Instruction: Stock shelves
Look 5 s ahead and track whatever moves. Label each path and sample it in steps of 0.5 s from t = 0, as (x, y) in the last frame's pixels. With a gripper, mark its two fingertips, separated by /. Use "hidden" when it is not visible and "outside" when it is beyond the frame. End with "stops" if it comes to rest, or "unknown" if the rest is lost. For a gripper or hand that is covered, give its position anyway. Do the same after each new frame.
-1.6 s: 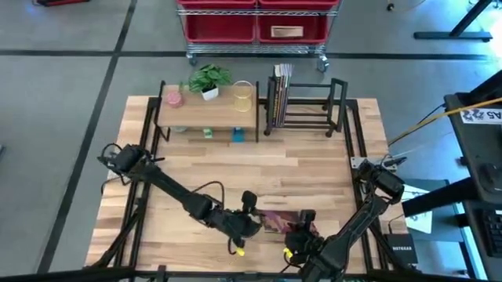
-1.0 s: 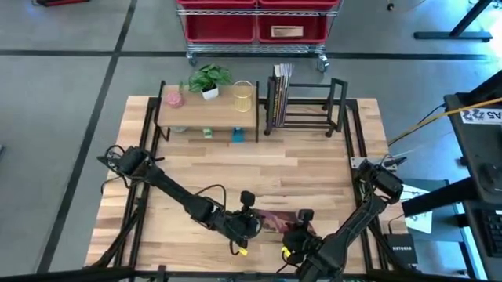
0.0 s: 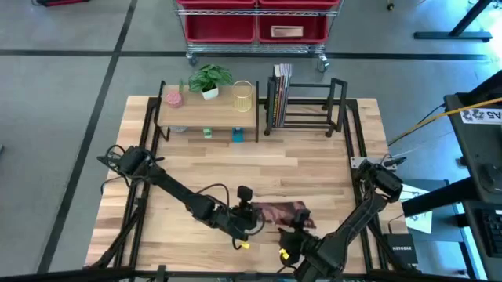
pink-covered book: (282, 215) (281, 212) (280, 210) (280, 208) (280, 199) (276, 171) (316, 109) (322, 82) (302, 84) (294, 90) (293, 92)
left gripper: (261, 209)/(262, 213) (261, 208)/(262, 212) (261, 208)/(261, 212) (260, 206)/(261, 210) (257, 204)/(258, 208) (245, 204)/(247, 211) (241, 201)/(243, 209) stops
right gripper: (278, 228)/(292, 220) (279, 225)/(291, 218) (279, 223)/(291, 215) (283, 218)/(291, 213) (288, 208)/(291, 207) (294, 184)/(297, 182) (318, 130)/(321, 129) (319, 102)/(323, 101) (302, 98)/(305, 97) (295, 100)/(298, 97) (293, 101)/(296, 98)

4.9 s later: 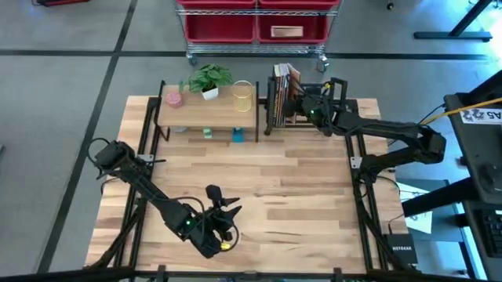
left gripper: (239, 198)/(242, 206) (239, 198)/(242, 206) (239, 198)/(242, 206) (240, 198)/(243, 206) (240, 197)/(243, 205) (240, 197)/(243, 205) (240, 197)/(243, 205) (241, 196)/(243, 204) (241, 195)/(244, 203) (242, 191)/(245, 198) (251, 160)/(254, 167)
right gripper: (293, 100)/(296, 98) (292, 102)/(296, 100) (291, 104)/(295, 101) (291, 103)/(296, 99) (292, 102)/(296, 96) (289, 100)/(293, 93) (289, 103)/(293, 95) (294, 114)/(299, 101) (288, 155)/(293, 141) (273, 198)/(277, 187) (262, 207)/(266, 197)

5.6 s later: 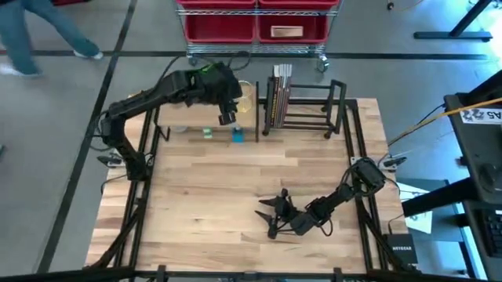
left gripper: (235, 97)/(240, 103) (235, 97)/(239, 103) (242, 98)/(248, 104) (248, 100)/(251, 103) (231, 125)/(234, 128) (214, 151)/(217, 153) (189, 192)/(192, 194) (164, 212)/(168, 214) (160, 209)/(163, 211) (160, 209)/(163, 211) (159, 203)/(165, 213)

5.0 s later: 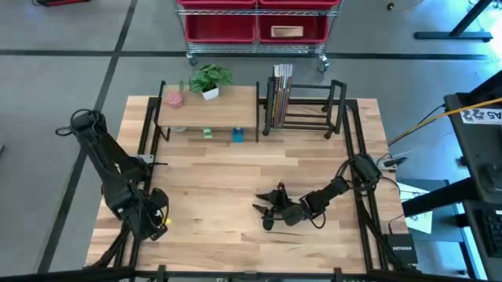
green plant in white pot: (210, 81) (210, 81) (210, 81) (210, 81) (211, 82) (212, 82) (212, 82) (215, 81) (228, 123) (263, 162) (303, 201)
left gripper: (159, 203)/(165, 213) (188, 189)/(192, 200) (207, 150)/(212, 161) (213, 101)/(221, 114) (210, 84)/(221, 97) (210, 85)/(224, 99) (210, 86)/(223, 100) (213, 86)/(225, 100) (226, 125)/(230, 140) (260, 161)/(261, 176) (300, 195)/(297, 211)
right gripper: (252, 204)/(256, 195) (252, 204)/(256, 195) (252, 204)/(256, 195) (252, 203)/(256, 195) (252, 202)/(256, 194) (252, 202)/(256, 194) (252, 202)/(256, 194) (252, 202)/(256, 194) (255, 212)/(258, 202) (281, 209)/(284, 197) (312, 203)/(315, 190)

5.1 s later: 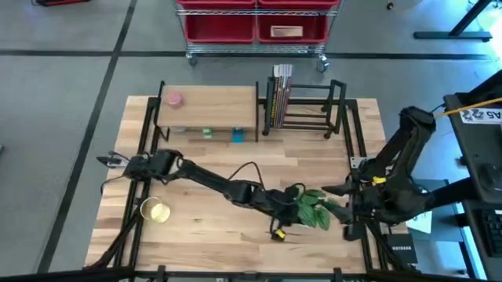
green plant in white pot: (311, 208) (311, 208) (252, 199) (221, 218) (172, 246) (158, 242) (158, 238) (156, 238) stops
left gripper: (307, 202)/(304, 219) (309, 202)/(304, 219) (249, 196)/(262, 206) (215, 212)/(230, 223) (158, 240)/(175, 250) (141, 240)/(160, 248) (153, 232)/(169, 241) (179, 219)/(191, 229) (205, 206)/(212, 216) (213, 206)/(218, 216) (209, 213)/(213, 223)
right gripper: (318, 202)/(321, 188) (326, 198)/(329, 185) (324, 202)/(327, 188) (323, 206)/(325, 192) (321, 205)/(324, 191) (316, 201)/(319, 187) (305, 201)/(308, 188) (282, 204)/(285, 190) (259, 206)/(262, 193) (244, 191)/(250, 180) (235, 166)/(246, 159)

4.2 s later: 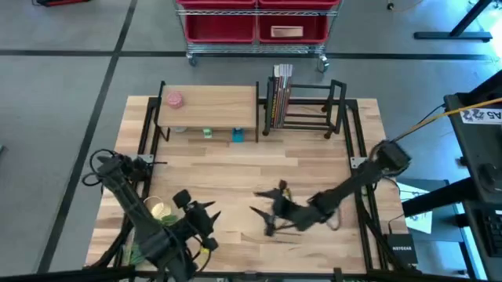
left gripper: (216, 201)/(221, 211) (211, 209)/(216, 219) (207, 216)/(212, 226) (205, 220)/(209, 230) stops
right gripper: (249, 207)/(253, 193) (240, 181)/(249, 172) (231, 156)/(244, 150) (227, 138)/(242, 136) (231, 134)/(244, 133) (234, 132)/(245, 132) (230, 138)/(243, 140) (220, 145)/(238, 145) (223, 142)/(242, 141) (230, 134)/(248, 133) (233, 129)/(254, 129)

